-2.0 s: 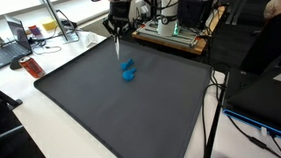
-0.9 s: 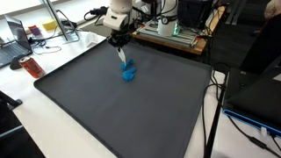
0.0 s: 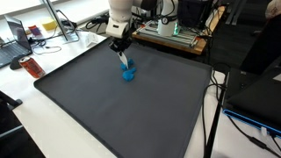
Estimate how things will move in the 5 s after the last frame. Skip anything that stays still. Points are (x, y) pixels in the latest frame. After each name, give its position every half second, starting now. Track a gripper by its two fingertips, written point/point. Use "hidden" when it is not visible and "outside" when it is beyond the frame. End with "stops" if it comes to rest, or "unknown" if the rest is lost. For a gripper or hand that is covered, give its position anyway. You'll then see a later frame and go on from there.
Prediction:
white dough scraper: (123, 60) (124, 61) (124, 63) (123, 63) (120, 63) (116, 60) (115, 54) (117, 47) (119, 40) (120, 41) (121, 41)
small blue dough piece: (123, 67) (123, 67) (123, 68) (123, 68) (121, 67) (116, 65) (114, 64) stops
gripper: (120, 55)/(121, 55) (121, 56)/(121, 56) (121, 59)/(122, 59) (119, 61)/(120, 60) (117, 61)/(117, 60) (113, 57)/(113, 57) (106, 49)/(107, 49) (106, 41)/(107, 41) (116, 36)/(117, 35) (120, 36)/(120, 36) (121, 35)/(122, 35)

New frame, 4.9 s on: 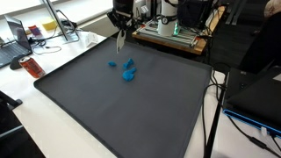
white dough scraper: (121, 41) (123, 42) (125, 46) (127, 50) (124, 51) (119, 53) (115, 54) hidden hidden (105, 53) (107, 53)
gripper: (121, 35)/(122, 35) (124, 36)/(125, 36) (128, 39)/(129, 39) (130, 43)/(131, 44) (128, 45)/(129, 46) (125, 49)/(126, 49) (122, 50)/(123, 50) (122, 51)/(122, 52) (117, 50)/(117, 51) (108, 50)/(108, 51) (104, 49)/(105, 50)

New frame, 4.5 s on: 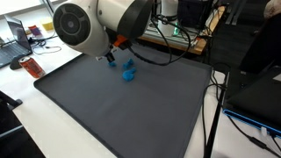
white dough scraper: (105, 53) (107, 53) (108, 54) (109, 54) (108, 53) (107, 53) (108, 53) (108, 55) (108, 60) (109, 62) (112, 60)
gripper: (107, 50)/(108, 51) (105, 49)/(105, 50) (108, 50)/(109, 50) (110, 50)/(110, 51) (109, 49)/(109, 49) (105, 48)/(106, 48) (107, 48)/(108, 48) (106, 50)/(106, 50) (107, 56)/(107, 56) (107, 59)/(107, 59) (110, 57)/(111, 56)

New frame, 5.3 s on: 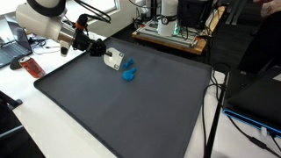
white dough scraper: (114, 58) (114, 56) (108, 58) (105, 56) (104, 52) (105, 50) (109, 49) (114, 47) (118, 45) (120, 41) (123, 36)
gripper: (111, 55)/(112, 55) (112, 53)/(112, 53) (106, 56)/(106, 55) (101, 52)/(102, 52) (102, 48)/(103, 47) (102, 46)/(103, 46) (109, 44)/(109, 44) (114, 43)/(115, 43) (120, 42)/(120, 42) (123, 39)/(124, 39) (124, 33)/(124, 33)

